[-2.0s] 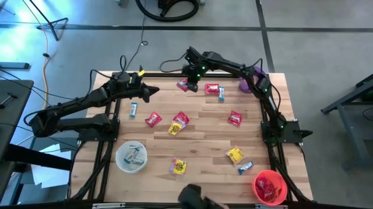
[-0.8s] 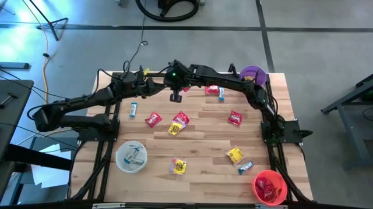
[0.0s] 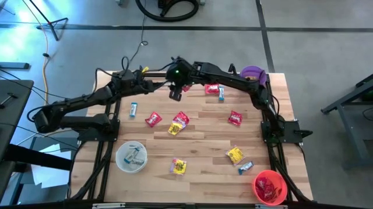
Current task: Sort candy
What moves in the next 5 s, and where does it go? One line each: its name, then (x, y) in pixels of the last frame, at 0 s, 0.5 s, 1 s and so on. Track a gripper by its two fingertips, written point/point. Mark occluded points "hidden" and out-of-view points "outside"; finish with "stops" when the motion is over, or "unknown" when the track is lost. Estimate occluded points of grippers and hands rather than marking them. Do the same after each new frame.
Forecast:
blue and white candy bar: (166, 84) (163, 91) (151, 114) (139, 140) (136, 151) (136, 154) stops
robot's left gripper: (162, 84)/(162, 84) (157, 93)/(157, 93) (147, 115)/(147, 115) (136, 142)/(136, 142) (131, 151)/(131, 151) (132, 149)/(133, 153) (137, 117)/(139, 118) (130, 102)/(137, 105) (129, 108)/(136, 110) (133, 110)/(137, 111) (142, 111)/(144, 111)
robot's right gripper: (169, 87)/(171, 80) (170, 87)/(170, 87) (168, 105)/(168, 105) (193, 108)/(193, 108) (201, 106)/(201, 106) (200, 106)/(200, 106) (201, 104)/(201, 104) (202, 95)/(202, 95) (202, 90)/(202, 90) stops

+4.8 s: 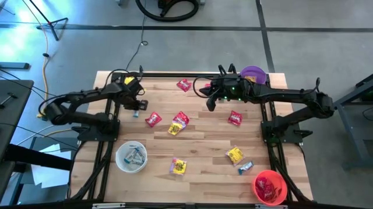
blue and white candy bar: (136, 110) (146, 113) (135, 142) (130, 158) (132, 157) stops
robot's left gripper: (137, 109)/(138, 109) (147, 112)/(148, 112) (136, 143)/(137, 144) (130, 153)/(131, 154) (133, 149)/(138, 151) (143, 130)/(146, 132) (145, 97)/(146, 97) (132, 82)/(136, 85) (131, 80)/(135, 84) (130, 82)/(134, 85) (140, 76)/(140, 76)

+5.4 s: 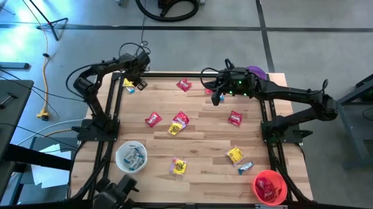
yellow candy packet: (129, 82) (129, 82) (132, 81) (152, 85) (182, 93) (189, 101) (194, 105) (194, 105) (195, 103) (205, 93) (230, 81)
robot's left gripper: (130, 80)/(133, 84) (127, 81)/(131, 86) (132, 84)/(132, 84) (162, 81)/(162, 81) (180, 95)/(180, 95) (189, 105)/(189, 105) (191, 105)/(191, 105) (191, 105)/(191, 105) (194, 103)/(194, 103) (196, 91)/(194, 93) (191, 72)/(190, 76)
robot's right gripper: (204, 84)/(204, 84) (204, 85)/(204, 85) (203, 86)/(203, 86) (202, 89)/(202, 89) (199, 91)/(200, 86) (199, 94)/(198, 88) (201, 98)/(198, 93) (202, 104)/(199, 97) (197, 101)/(196, 99) (201, 91)/(201, 91) (240, 72)/(240, 72)

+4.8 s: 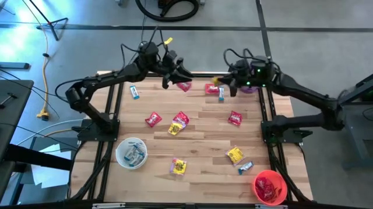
yellow candy packet: (217, 81) (250, 80) (251, 81) (250, 80) hidden (250, 80) (250, 80) (250, 80) (250, 80) hidden (250, 80)
red candy packet: (184, 85) (184, 85) (184, 85) (184, 85) (184, 85) (184, 85) (184, 85) (184, 85) (185, 85) (191, 86) (206, 104)
robot's left gripper: (194, 77)/(192, 80) (186, 76)/(186, 79) (178, 78)/(178, 79) (170, 84)/(170, 84) (165, 88)/(165, 88) (164, 85)/(164, 85) stops
robot's right gripper: (218, 78)/(218, 78) (249, 72)/(249, 72) (246, 76)/(249, 76) (237, 73)/(241, 73) (199, 82)/(203, 81) (188, 81)/(194, 78) (184, 82)/(189, 79) (185, 86)/(190, 83) (188, 83)/(188, 83) (192, 81)/(192, 81) (205, 99)/(205, 99)

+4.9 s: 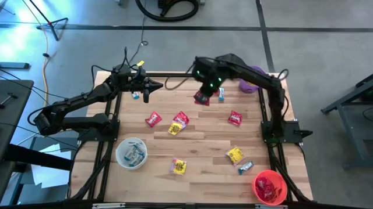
red candy packet: (202, 99) (219, 122) (231, 141) (232, 142) (232, 142) (236, 146) (240, 149) (268, 181) (267, 183) stops
robot's right gripper: (204, 95)/(204, 95) (231, 134)/(231, 134) (238, 147)/(241, 145) (231, 138)/(239, 136) (229, 139)/(233, 137) (229, 141)/(229, 141) (239, 146)/(239, 146) (268, 176)/(268, 176) (267, 184)/(268, 183) (267, 182)/(270, 175) (232, 150)/(238, 147)

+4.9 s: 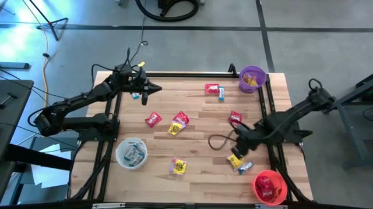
yellow candy packet: (236, 160) (236, 160) (237, 160) (231, 155) hidden (250, 77) hidden hidden hidden (252, 80) (252, 80)
robot's left gripper: (162, 89)/(162, 89) (161, 90)/(161, 90) (161, 91)/(161, 91) (161, 91)/(161, 91) (161, 91)/(161, 91) (161, 89)/(161, 89) (161, 89)/(161, 89) (161, 89)/(161, 89) (158, 98)/(158, 98) (163, 110)/(163, 111) (170, 113)/(171, 116)
robot's right gripper: (238, 153)/(243, 149) (229, 155)/(238, 150) (230, 162)/(238, 156) (228, 154)/(229, 154) (231, 96)/(231, 96) (250, 68)/(250, 68) (248, 77)/(250, 77) (245, 68)/(253, 67) (223, 95)/(224, 95) (216, 107)/(216, 107) (219, 106)/(219, 106)

